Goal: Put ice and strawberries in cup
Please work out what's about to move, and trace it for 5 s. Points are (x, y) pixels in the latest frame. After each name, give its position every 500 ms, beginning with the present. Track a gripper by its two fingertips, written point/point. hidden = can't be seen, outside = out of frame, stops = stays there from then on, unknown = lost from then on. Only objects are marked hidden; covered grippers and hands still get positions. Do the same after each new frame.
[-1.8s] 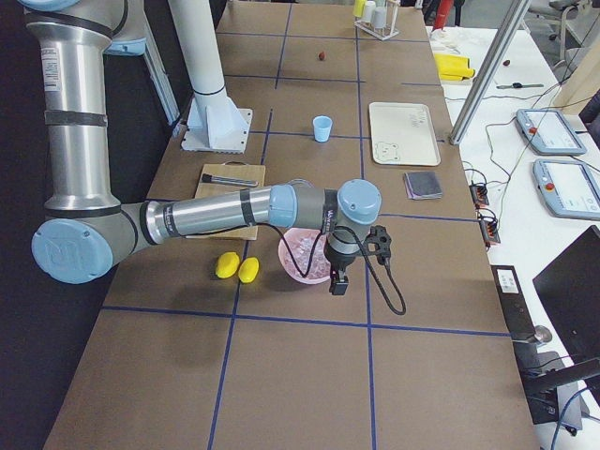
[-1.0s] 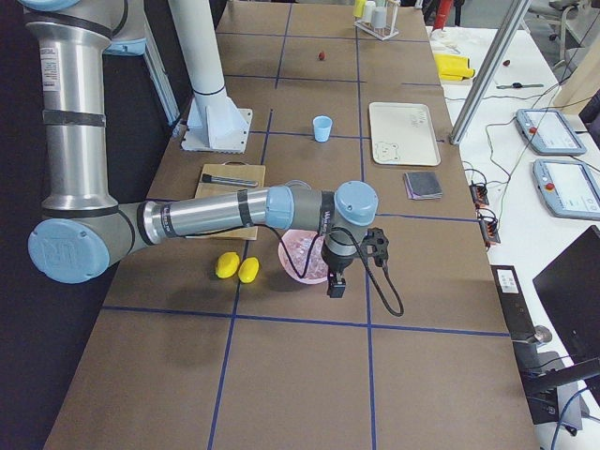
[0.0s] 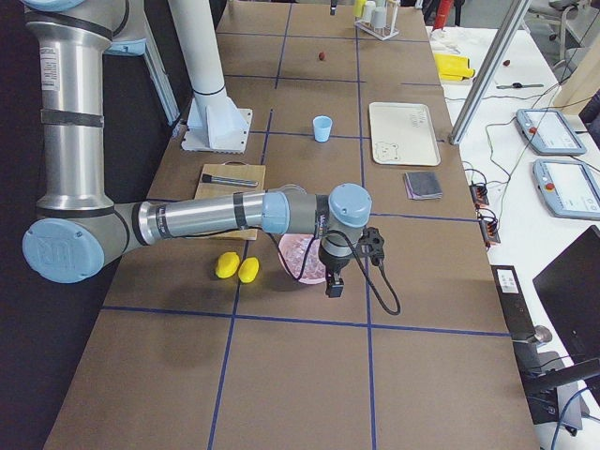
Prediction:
clear ice cube: (313, 262) hidden hidden hidden hidden hidden hidden hidden (314, 257) (318, 238) (321, 218)
robot's right gripper: (324, 260)/(329, 290) (315, 237)/(318, 265) (302, 240)/(309, 264) (300, 245)/(307, 266) (300, 249)/(307, 268) (302, 252)/(308, 268) (302, 252)/(308, 267) (302, 252)/(308, 267) (306, 254)/(310, 264) (308, 252)/(311, 257) (321, 212)/(322, 218)

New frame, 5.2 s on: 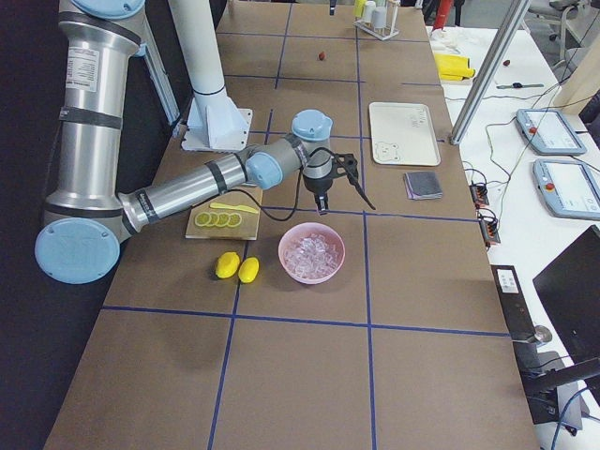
clear ice cube: (322, 212) (324, 142) hidden hidden hidden hidden hidden hidden hidden hidden hidden
robot's right gripper: (327, 193)/(328, 199) (328, 132)/(327, 137) (327, 114)/(325, 118) (329, 113)/(326, 120) (330, 110)/(325, 123) (333, 130)/(328, 144) (325, 185)/(326, 201) (310, 215)/(314, 234) (309, 222)/(313, 243) (306, 226)/(311, 246) (304, 230)/(308, 249)

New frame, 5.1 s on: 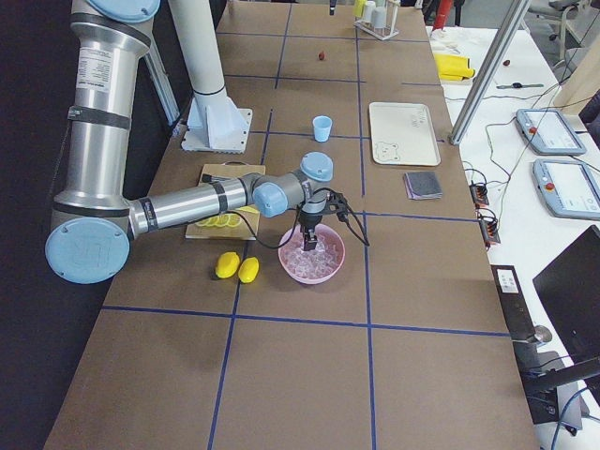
clear ice cube: hidden hidden hidden (308, 247) (311, 236) (313, 224) (316, 212) (318, 172) (320, 136) hidden hidden
robot's right gripper: (303, 232)/(307, 250) (302, 235)/(305, 250) (303, 237)/(305, 248) (303, 237)/(306, 247) (303, 237)/(306, 247) (304, 240)/(305, 246) (310, 217)/(312, 222) (323, 152)/(323, 157) (324, 114)/(323, 118) stops

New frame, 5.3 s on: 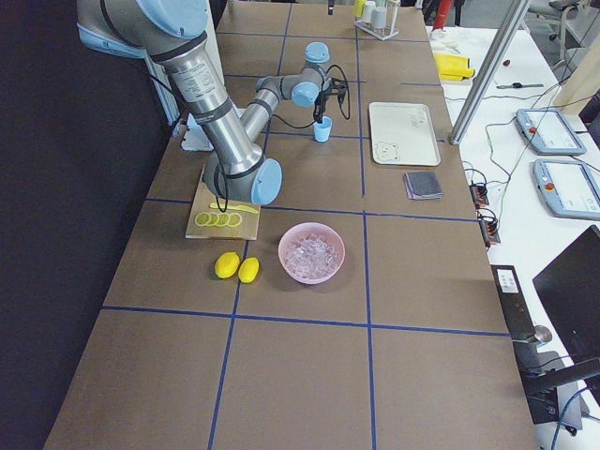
clear ice cube: (324, 250) (324, 250) (324, 250) (324, 250) hidden hidden hidden (324, 250) (324, 216) (323, 171) (322, 126)
robot's right gripper: (323, 110)/(320, 123) (331, 130)/(328, 145) (325, 191)/(329, 208) (316, 216)/(326, 237) (315, 227)/(325, 248) (314, 237)/(323, 257) (314, 243)/(321, 259) (318, 247)/(320, 252) (323, 226)/(325, 231) (334, 174)/(335, 180) (325, 123)/(325, 128)

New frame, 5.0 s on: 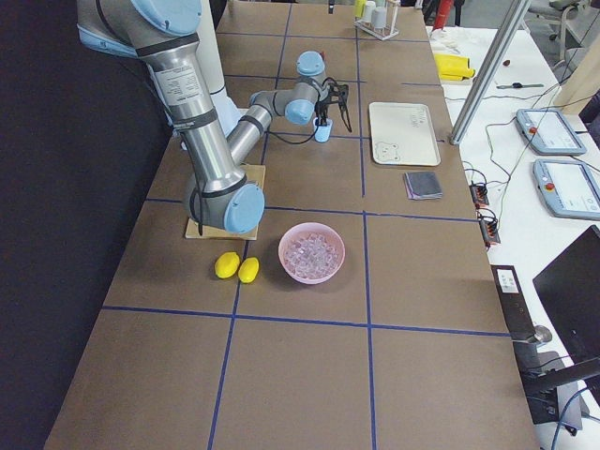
robot's left gripper: (331, 8)/(331, 14) (331, 8)/(331, 13) (331, 7)/(331, 13) (331, 9)/(331, 15) (327, 18)/(328, 25) (325, 25)/(326, 34) (328, 34)/(328, 43) (322, 49)/(323, 57) stops
robot's right gripper: (325, 122)/(325, 127) (322, 110)/(321, 115) (324, 111)/(322, 120) (325, 107)/(322, 126) (335, 134)/(331, 157) (325, 212)/(328, 239) (323, 253)/(330, 282) (328, 251)/(337, 280) stops

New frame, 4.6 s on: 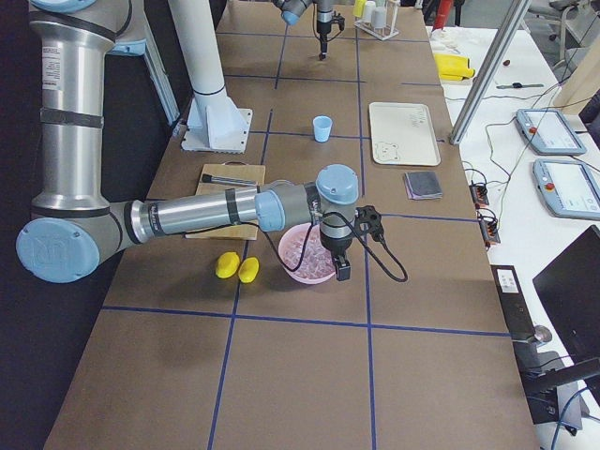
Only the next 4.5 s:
red strawberry: (322, 55) (322, 55) (324, 57) (330, 62) (332, 82) (331, 110) hidden hidden hidden hidden
robot's left gripper: (323, 51)/(324, 59) (324, 52)/(324, 58) (324, 55)/(324, 57) (331, 60)/(332, 62) (329, 87)/(331, 89) (332, 110)/(333, 112) (330, 112)/(332, 114) (327, 111)/(329, 116) (328, 91)/(331, 96) (334, 48)/(332, 55)

